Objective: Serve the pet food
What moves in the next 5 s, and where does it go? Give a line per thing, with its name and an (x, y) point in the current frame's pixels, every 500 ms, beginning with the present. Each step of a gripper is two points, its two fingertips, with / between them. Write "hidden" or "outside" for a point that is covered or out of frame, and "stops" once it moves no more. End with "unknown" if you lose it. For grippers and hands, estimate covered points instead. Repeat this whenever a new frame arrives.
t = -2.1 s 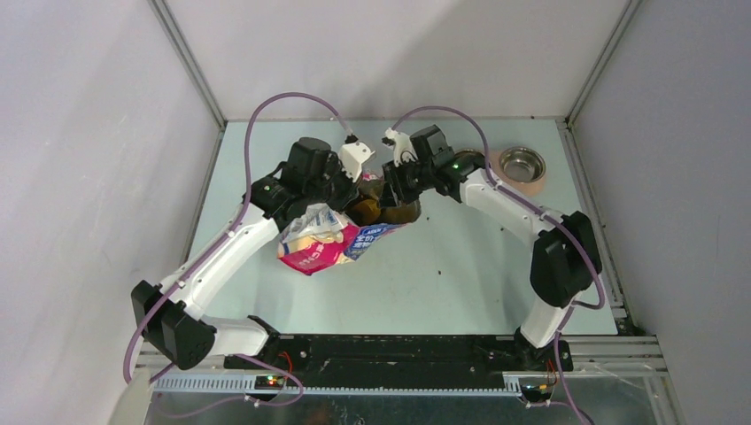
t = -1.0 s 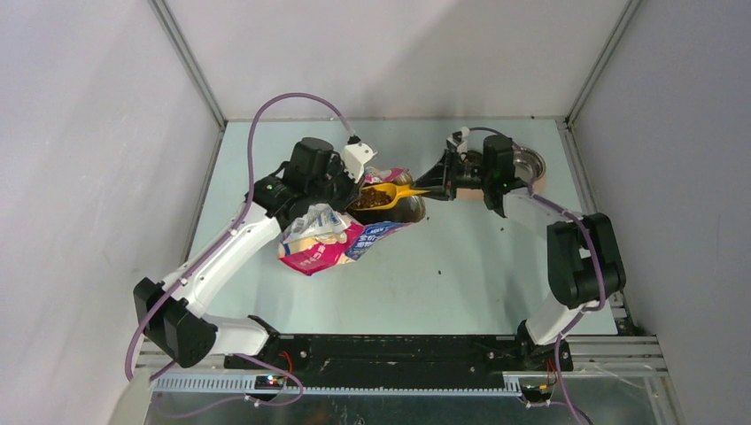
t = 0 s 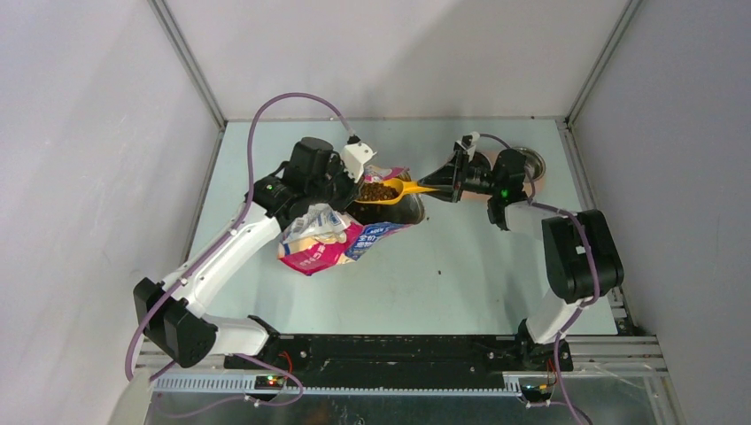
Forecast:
yellow plastic scoop: (392, 191) (389, 195) (389, 203) (403, 190) (401, 191) (384, 200) (375, 207) (375, 205) (395, 192) (390, 196) (384, 198)
robot's right gripper: (417, 183)/(416, 187) (420, 180)/(419, 184) (414, 195)/(414, 199) (433, 182)/(433, 186) (431, 186)/(431, 190) (399, 189)/(403, 192) (369, 204)/(372, 206) (383, 197)/(384, 201) (420, 182)/(420, 186) (413, 186)/(413, 190) (406, 185)/(406, 190)

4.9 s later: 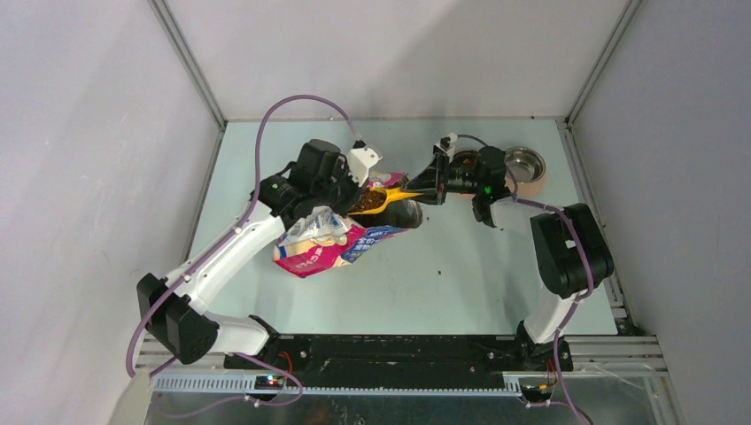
yellow plastic scoop: (381, 200) (394, 191) (397, 190) (404, 192) (414, 194) (430, 185) (447, 177) (469, 169) (490, 162) (511, 157) (527, 155)
robot's right gripper: (401, 188)/(401, 192) (420, 182)/(419, 186) (421, 180)/(420, 184) (431, 184)/(430, 188) (440, 188)/(440, 192) (455, 182)/(454, 186) (480, 170)/(479, 174) (507, 164)/(505, 168) (524, 163)/(522, 167) (540, 162)/(537, 166) (555, 162)/(552, 166)

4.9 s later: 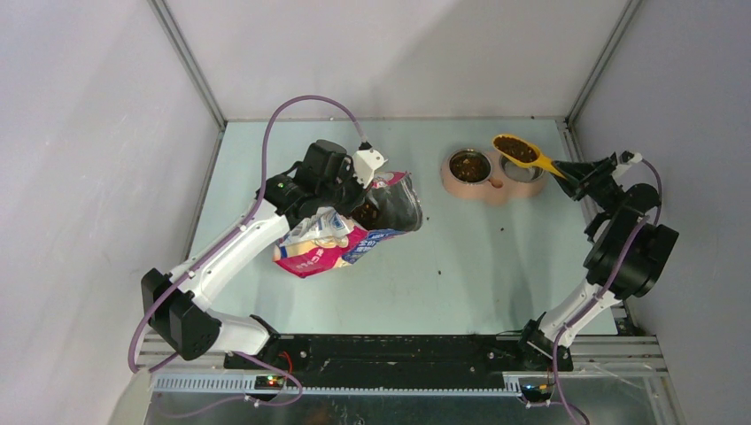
yellow plastic scoop: (527, 155) (532, 156) (534, 160) (536, 163) (536, 168) (538, 169) (540, 167) (542, 165) stops
robot's right gripper: (554, 161)/(551, 165) (558, 163)/(556, 167) (560, 165)/(559, 168) (560, 168)/(559, 172) (559, 173)/(559, 177) (560, 174)/(561, 179) (561, 173)/(562, 178) (562, 165)/(564, 170) (560, 169)/(563, 174) (562, 163)/(566, 168) (559, 159)/(564, 163)

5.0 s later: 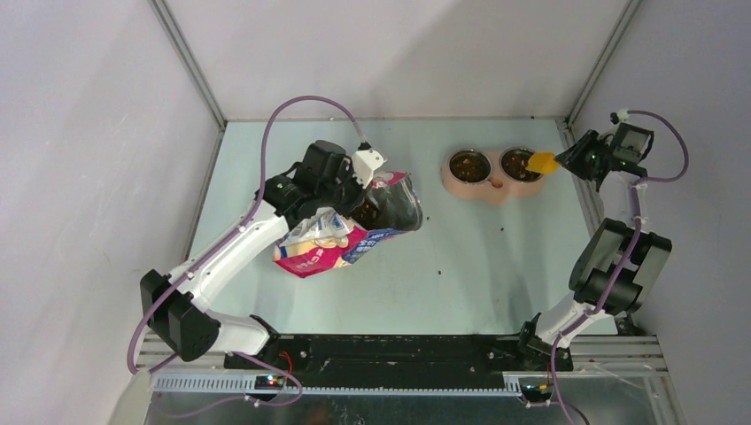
yellow plastic scoop: (547, 162) (541, 155) (541, 154) (544, 146) (516, 129) (491, 120) (477, 120) (468, 124) (463, 129) stops
robot's right gripper: (557, 159)/(563, 163) (546, 153)/(554, 154) (543, 152)/(551, 152) (553, 145)/(560, 148) (533, 130)/(537, 133) (511, 123)/(514, 125) (502, 122)/(505, 122) (496, 128)/(499, 128) (492, 132)/(495, 131) stops

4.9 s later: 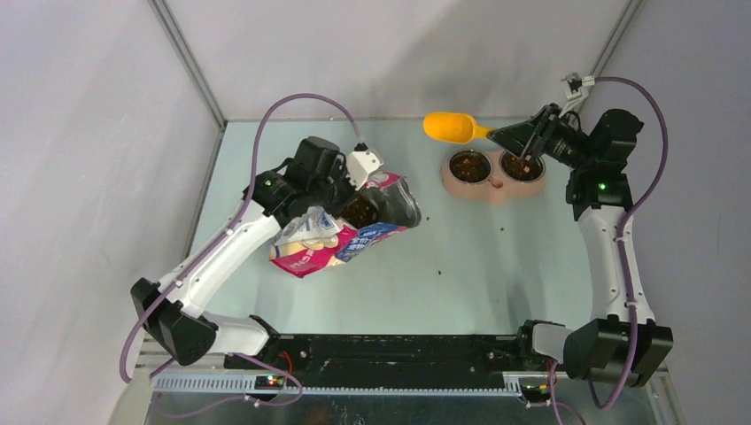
pink and blue cat food bag: (344, 225) (340, 236) (338, 237) stops
yellow plastic scoop: (460, 129) (466, 133) (461, 136) (450, 147) (438, 164) (426, 181) (421, 187) (420, 191) (419, 192) (426, 195) (433, 197)
robot's left gripper: (353, 200)/(353, 200) (341, 222)/(341, 222) (333, 217)/(333, 217) (329, 214)/(329, 214) (329, 218)/(329, 218) stops
robot's right gripper: (489, 133)/(492, 131) (488, 133)/(492, 134) (482, 137)/(487, 137) (471, 141)/(475, 141) (453, 166)/(457, 169) (439, 176)/(442, 180) (434, 180)/(437, 183) (435, 178)/(439, 180) (434, 184)/(438, 188) (446, 190)/(456, 200) (465, 186)/(480, 197)

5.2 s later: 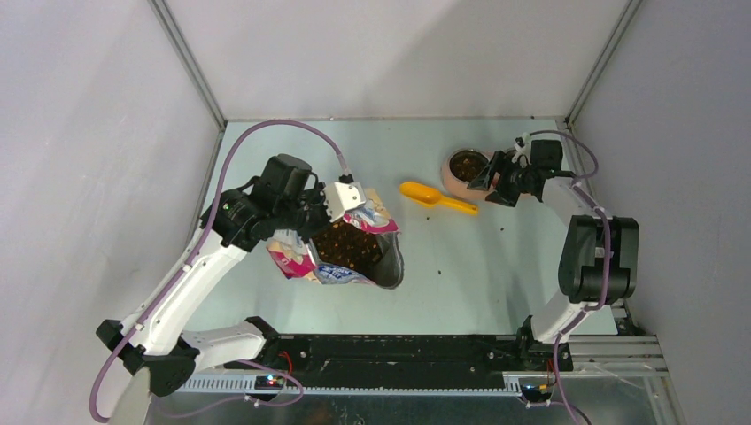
pink and blue cat food bag: (336, 241) (338, 243) (338, 243) (338, 243) (338, 243) (335, 239) (336, 227) (350, 212) stops
robot's left gripper: (332, 223)/(332, 223) (338, 228)/(338, 228) (340, 228)/(340, 228) (341, 229)/(341, 229) (342, 229)/(342, 229) (344, 217)/(349, 234) (313, 173)/(328, 219) (284, 188)/(301, 229) (271, 176)/(286, 214) (288, 194)/(291, 202) (285, 193)/(285, 193)
robot's right gripper: (469, 187)/(485, 197) (451, 186)/(465, 169) (428, 224)/(421, 195) (411, 242)/(402, 219) (405, 244)/(399, 225) (394, 230)/(394, 230) (389, 189)/(389, 189) (400, 175)/(400, 175) (410, 178)/(410, 178) stops

